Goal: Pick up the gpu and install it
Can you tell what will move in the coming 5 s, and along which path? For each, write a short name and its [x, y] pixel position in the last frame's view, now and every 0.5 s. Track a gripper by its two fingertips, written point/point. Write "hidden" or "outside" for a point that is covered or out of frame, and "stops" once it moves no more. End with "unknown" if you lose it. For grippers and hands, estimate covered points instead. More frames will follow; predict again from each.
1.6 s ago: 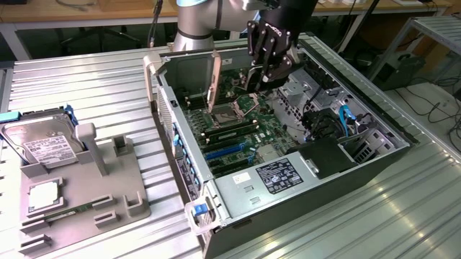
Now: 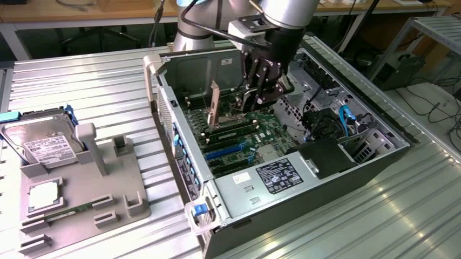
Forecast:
green graphics card with metal bracket: [233, 101] [232, 105] [232, 107] [231, 110] [231, 112] [230, 114] [229, 115] [229, 115] [229, 116] stops
gripper: [250, 101]/[255, 107] [249, 105]/[254, 111] [249, 107]/[254, 113] [248, 109]/[253, 115] [248, 111]/[252, 116] [247, 113]/[252, 118] [247, 114]/[251, 120] [246, 115]/[251, 121] stops

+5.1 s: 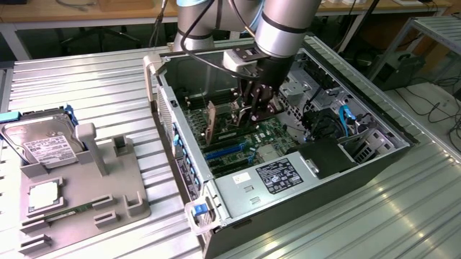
green graphics card with metal bracket: [228, 120] [228, 123] [227, 125] [227, 128] [226, 130] [227, 133] [226, 133] [225, 134] stops
gripper: [246, 119]/[250, 124] [245, 121]/[250, 127] [245, 123]/[249, 129] [243, 126]/[247, 131] [243, 128]/[246, 134] [244, 131]/[247, 137] [243, 131]/[247, 137] [242, 131]/[245, 137] [242, 131]/[246, 137] [241, 132]/[244, 138] [241, 135]/[244, 141]

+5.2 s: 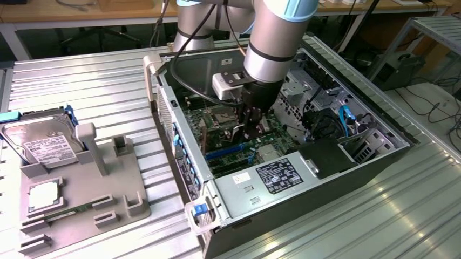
gripper: [241, 135]/[244, 141] [241, 135]/[244, 141] [239, 136]/[242, 142] [237, 137]/[239, 143] [236, 138]/[239, 144] [234, 138]/[237, 144] [232, 139]/[236, 145] [231, 140]/[234, 146] [230, 141]/[233, 147] stops

